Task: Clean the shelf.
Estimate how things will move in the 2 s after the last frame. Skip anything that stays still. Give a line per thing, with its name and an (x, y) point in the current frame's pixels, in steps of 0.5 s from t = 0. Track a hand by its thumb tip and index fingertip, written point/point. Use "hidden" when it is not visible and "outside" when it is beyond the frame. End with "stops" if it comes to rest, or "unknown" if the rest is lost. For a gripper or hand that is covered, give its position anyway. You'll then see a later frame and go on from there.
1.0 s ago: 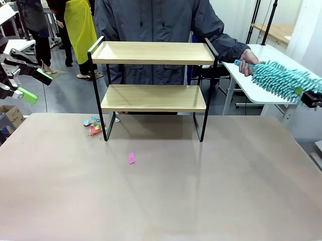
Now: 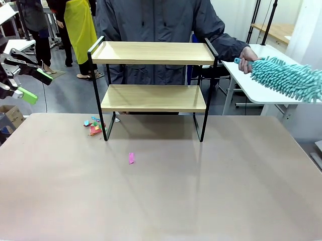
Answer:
teal microfiber duster: (285, 78) (287, 79) (289, 78) (281, 84) hidden
human hand: (260, 60)/(250, 71) (262, 61)/(252, 72) (264, 60)/(255, 72) (256, 70)/(248, 79) outside

